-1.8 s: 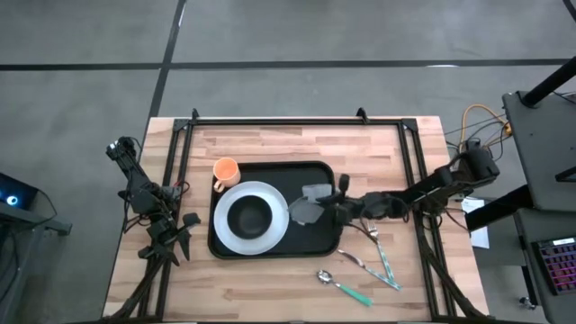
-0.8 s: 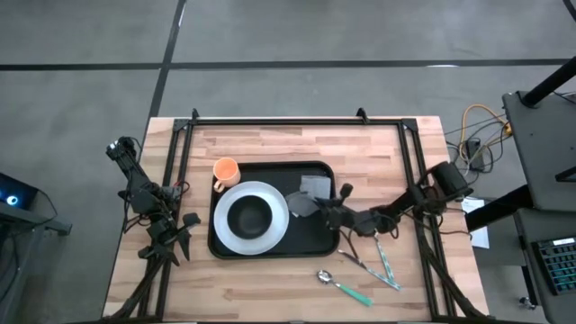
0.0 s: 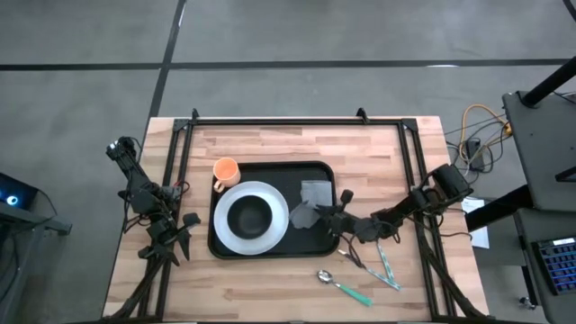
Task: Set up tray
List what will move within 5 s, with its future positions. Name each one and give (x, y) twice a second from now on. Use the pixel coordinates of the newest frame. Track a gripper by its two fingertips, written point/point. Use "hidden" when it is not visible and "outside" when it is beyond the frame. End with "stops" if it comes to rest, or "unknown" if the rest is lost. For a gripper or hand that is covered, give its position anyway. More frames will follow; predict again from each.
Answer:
gray cloth napkin: (312, 203) (316, 210) (319, 214) (319, 214) (317, 214) stops
robot's right gripper: (314, 207)/(314, 205) (314, 219)/(318, 207) (325, 218)/(328, 204) (321, 220)/(319, 207) (316, 219)/(314, 207) (309, 216)/(309, 204) (310, 216)/(310, 204) (321, 230)/(320, 217) (330, 238)/(330, 225) (333, 243)/(335, 231) (344, 245)/(354, 239)

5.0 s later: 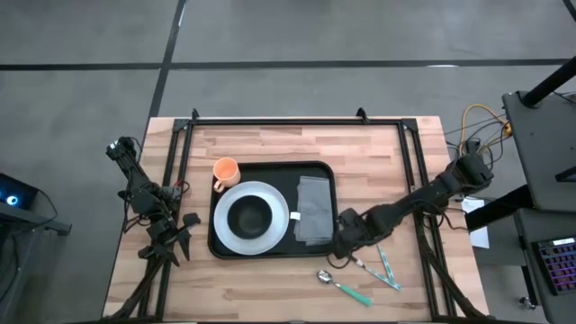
robot's right gripper: (344, 245)/(354, 239) (359, 249)/(370, 245) (371, 247)/(383, 244) (368, 249)/(380, 246) (371, 250)/(383, 248) (371, 252)/(382, 250) (370, 254)/(381, 250) (369, 254)/(380, 250) (374, 255)/(382, 252) (379, 253)/(380, 253) (377, 249)/(378, 249)

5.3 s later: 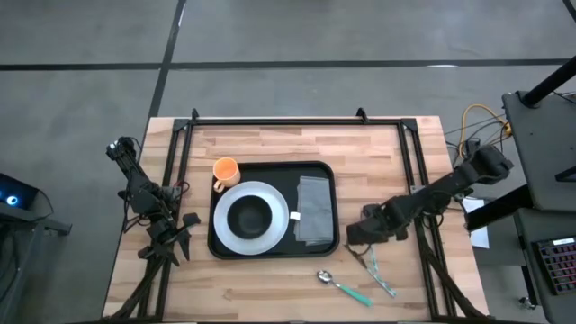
fork with patterned handle: (369, 244) (336, 219) (318, 212) stops
robot's right gripper: (369, 242)/(369, 242) (338, 221)/(338, 221) (316, 211)/(316, 211) (315, 211)/(315, 211) (316, 212)/(316, 212) (313, 213)/(316, 213) (311, 213)/(317, 213) (311, 216)/(315, 216) (315, 252)/(318, 251) (333, 291)/(336, 289) (338, 291)/(340, 288)

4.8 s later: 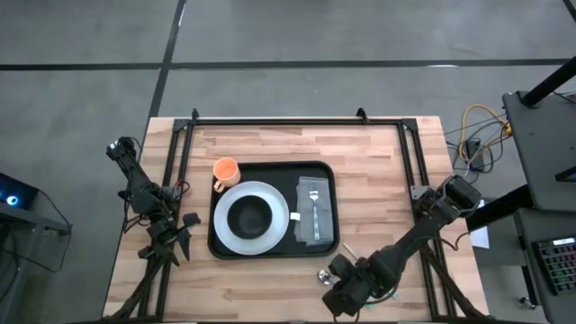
spoon with green handle: (344, 288) (344, 288) (346, 285) (344, 287) (334, 281) (316, 262) (308, 238) (303, 229) (301, 221) (305, 214) (307, 210)
robot's right gripper: (336, 293)/(339, 290) (341, 288)/(343, 285) (344, 289)/(345, 285) (344, 293)/(345, 292) (333, 284)/(333, 283) (314, 261)/(314, 261) (308, 237)/(308, 237) (299, 232)/(300, 231) (300, 220)/(301, 220) (305, 209)/(306, 209) (305, 210)/(306, 210)

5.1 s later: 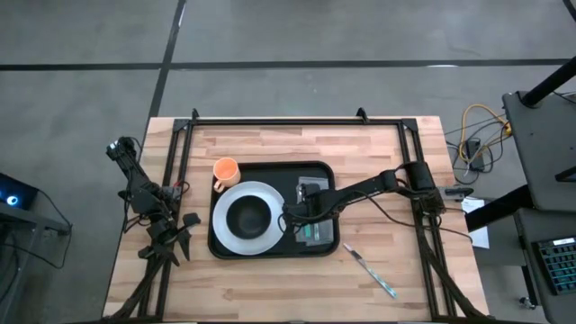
robot's right gripper: (305, 210)/(306, 210) (303, 211)/(309, 211) (303, 209)/(308, 209) (304, 221)/(308, 220) (310, 240)/(313, 238) (324, 255)/(327, 253) (331, 261)/(334, 259) (344, 272)/(348, 268) (356, 275)/(362, 268) (367, 273)/(374, 265) (366, 277)/(372, 270)

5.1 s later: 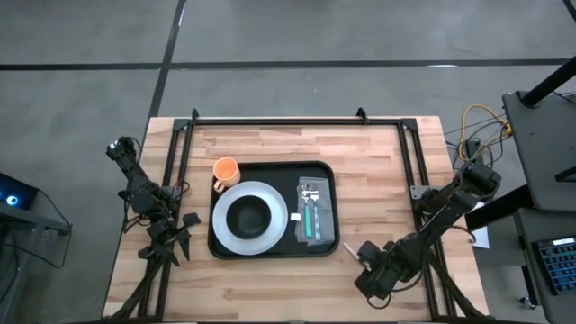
knife with patterned handle: (370, 270) (370, 270) (374, 269) (377, 268) (380, 266) (374, 257) (354, 236) (339, 212) (330, 210) (326, 209) (324, 208)
robot's right gripper: (366, 277)/(372, 270) (370, 278)/(375, 272) (373, 278)/(376, 276) (377, 277)/(378, 277) (382, 271)/(383, 271) (374, 264)/(375, 264) (353, 239)/(353, 239) (340, 216)/(340, 216) (330, 215)/(330, 215) (325, 215)/(325, 215) (323, 214)/(323, 214)

